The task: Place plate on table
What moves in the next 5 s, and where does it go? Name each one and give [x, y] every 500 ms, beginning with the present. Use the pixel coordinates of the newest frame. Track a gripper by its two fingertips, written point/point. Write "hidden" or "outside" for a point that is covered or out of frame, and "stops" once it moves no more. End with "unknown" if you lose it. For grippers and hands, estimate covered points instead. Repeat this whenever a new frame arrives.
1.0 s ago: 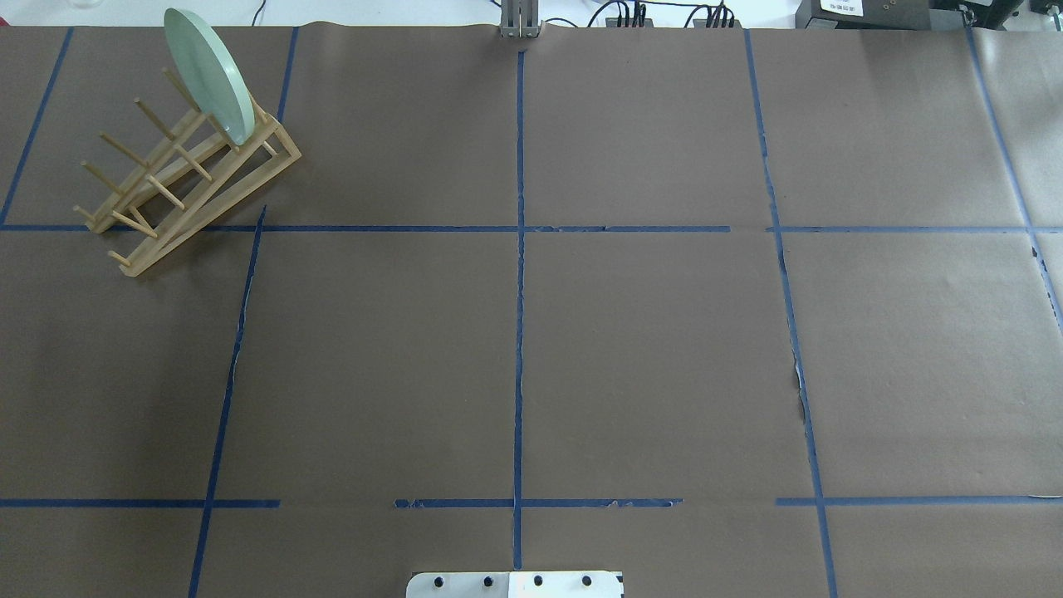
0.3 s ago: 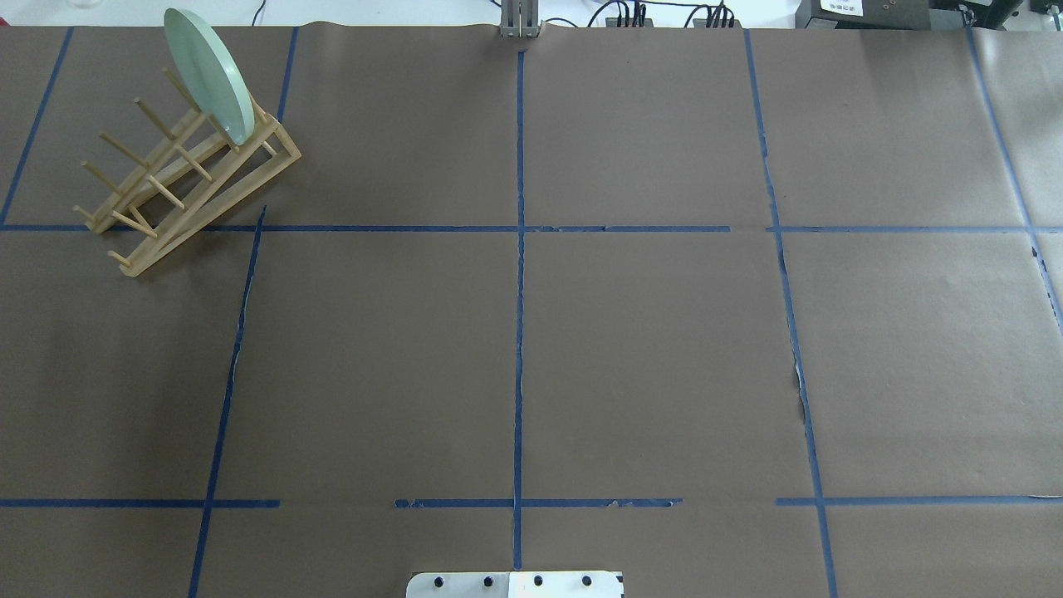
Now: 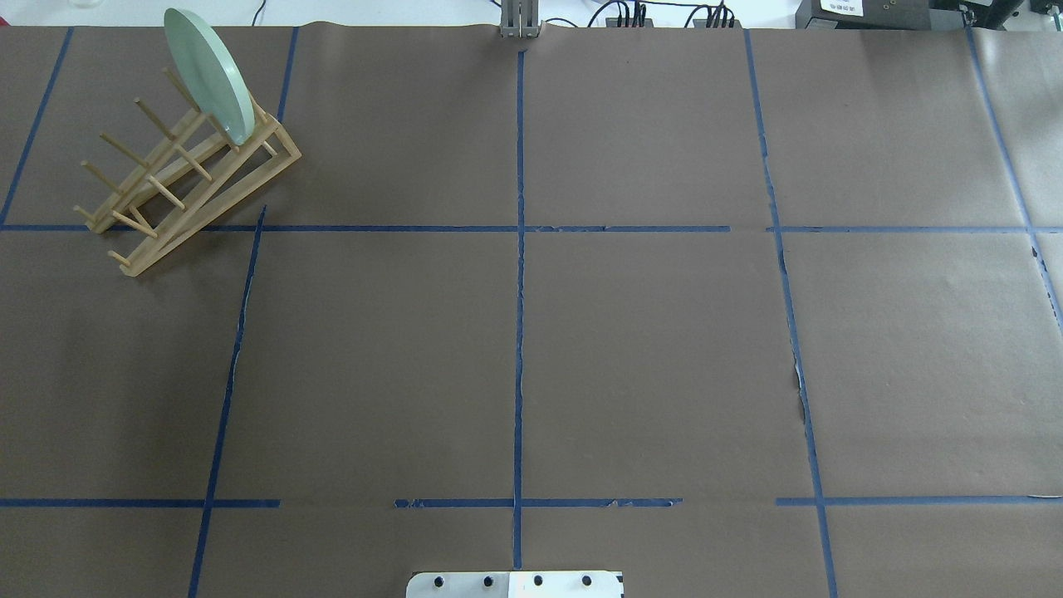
pale green plate: [209, 76] [209, 76] [209, 76] [209, 76] [209, 76] [209, 76] [209, 76] [209, 76] [219, 68] [244, 30] [275, 51]
wooden dish rack: [189, 176] [189, 176] [189, 176] [189, 176] [189, 176] [189, 176] [189, 176] [189, 176] [198, 169] [222, 151] [224, 149]
robot's left gripper: outside outside [11, 39]/outside [93, 50]/outside [118, 84]/[139, 25] [150, 63]/outside [171, 59]/[189, 1] [186, 57]/[202, 6] [202, 24]/[205, 16] outside outside

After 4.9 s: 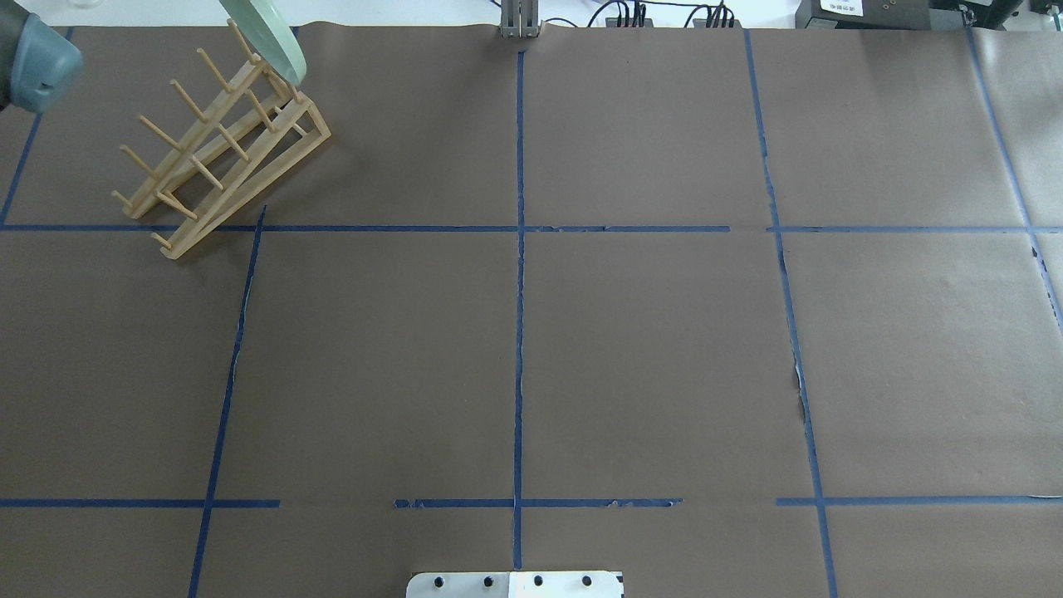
pale green plate: [261, 27] [324, 137] [376, 240] [340, 277] [317, 311] [334, 349] [350, 385] stops
robot's left gripper: outside [331, 108]/[336, 102] [392, 186]/[397, 181] [352, 231]/[357, 228] [379, 334]/[385, 332] [383, 336]/[412, 324] [323, 232]/[393, 206] [83, 128]/[161, 128] outside outside outside

